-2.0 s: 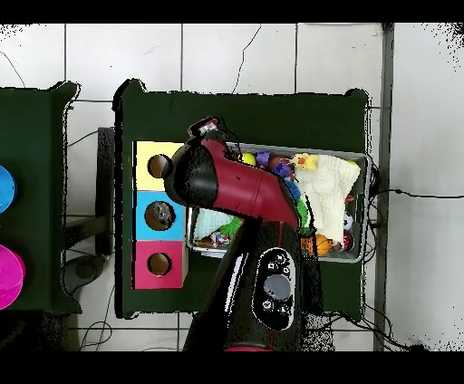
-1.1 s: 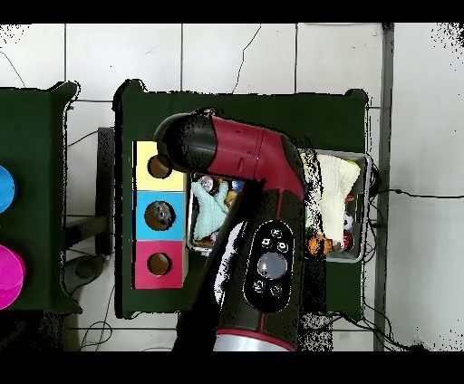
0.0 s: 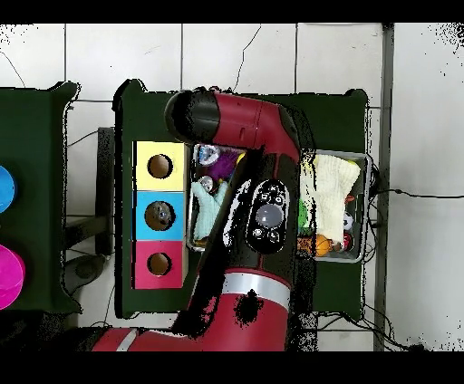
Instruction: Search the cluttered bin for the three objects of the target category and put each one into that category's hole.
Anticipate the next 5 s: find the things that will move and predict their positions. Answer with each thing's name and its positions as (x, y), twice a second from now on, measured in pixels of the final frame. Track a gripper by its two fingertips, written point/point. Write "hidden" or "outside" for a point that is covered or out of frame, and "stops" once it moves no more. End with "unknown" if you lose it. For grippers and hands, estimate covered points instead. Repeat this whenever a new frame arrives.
gripper: (222, 100)/(231, 113) (220, 111)/(229, 123) (218, 135)/(226, 146) (214, 147)/(222, 159) (198, 148)/(205, 160) (194, 152)/(202, 164) (195, 150)/(202, 161) (195, 148)/(203, 159) (200, 141)/(208, 152) (198, 129)/(207, 140) (199, 127)/(208, 138)

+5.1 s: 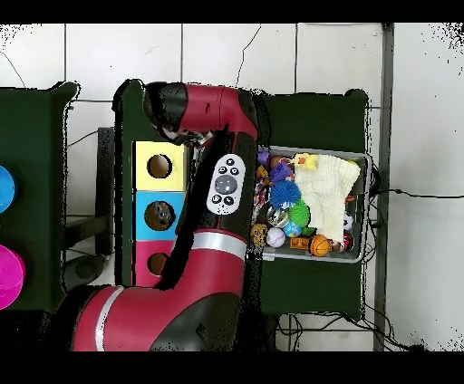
gripper: (201, 130)/(210, 141) (208, 139)/(216, 149) (206, 139)/(215, 149) (210, 144)/(210, 144) (209, 143)/(209, 143) (206, 138)/(213, 148) (206, 138)/(214, 148) (206, 141)/(215, 151) (209, 151)/(217, 161) (208, 155)/(215, 165) (207, 155)/(215, 165)

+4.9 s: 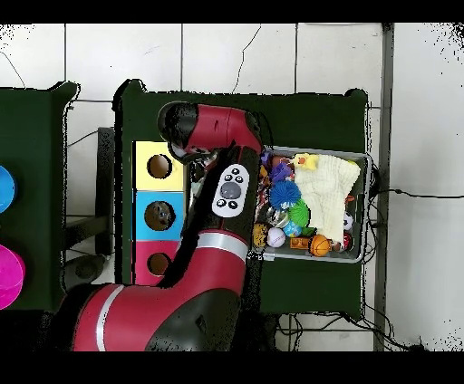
gripper: (207, 155)/(215, 165) (214, 153)/(222, 162) (214, 152)/(221, 160) (217, 152)/(220, 155) (216, 151)/(218, 154) (209, 137)/(209, 137) (206, 126)/(206, 126) (201, 119)/(211, 130) (202, 122)/(212, 133) (204, 131)/(213, 141) (207, 140)/(216, 150)

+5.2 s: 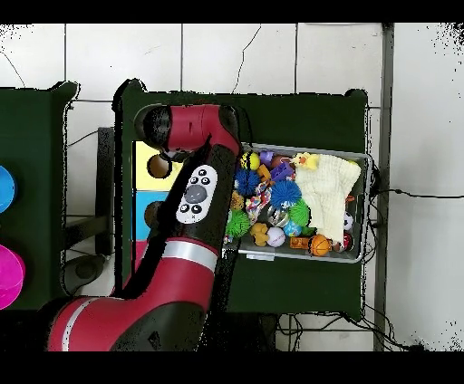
gripper: (208, 144)/(217, 154) (212, 135)/(221, 144) (213, 132)/(222, 141) (212, 138)/(220, 147) (204, 138)/(213, 148) (205, 137)/(214, 148) (211, 134)/(220, 144) (212, 138)/(221, 148) (211, 141)/(220, 151) (207, 144)/(216, 154) (206, 143)/(215, 154)

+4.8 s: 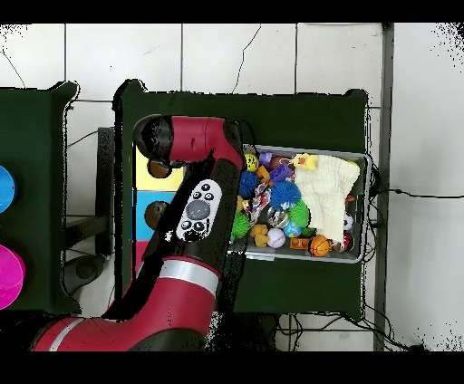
gripper: (205, 143)/(215, 154) (208, 145)/(217, 156) (215, 162)/(223, 172) (218, 168)/(226, 178) (217, 168)/(225, 178) (213, 161)/(220, 172) (193, 154)/(202, 165) (190, 142)/(199, 153) stops

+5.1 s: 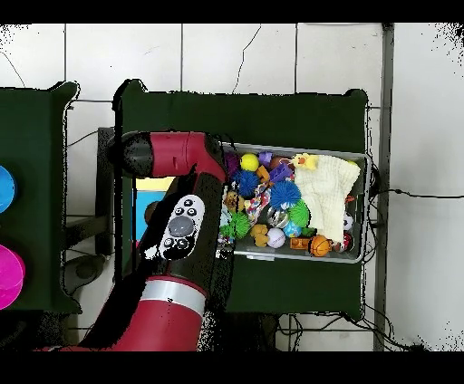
clear ball with blue-white toy inside: hidden hidden hidden hidden hidden hidden hidden (222, 115) (271, 87) (318, 74) (353, 66)
gripper: (188, 142)/(199, 152) (197, 145)/(207, 155) (212, 162)/(221, 171) (220, 164)/(229, 174) (219, 164)/(227, 175) (213, 169)/(219, 181) (207, 167)/(213, 179) (187, 164)/(193, 176) (189, 166)/(198, 177) (188, 145)/(200, 155) (188, 93)/(202, 103)

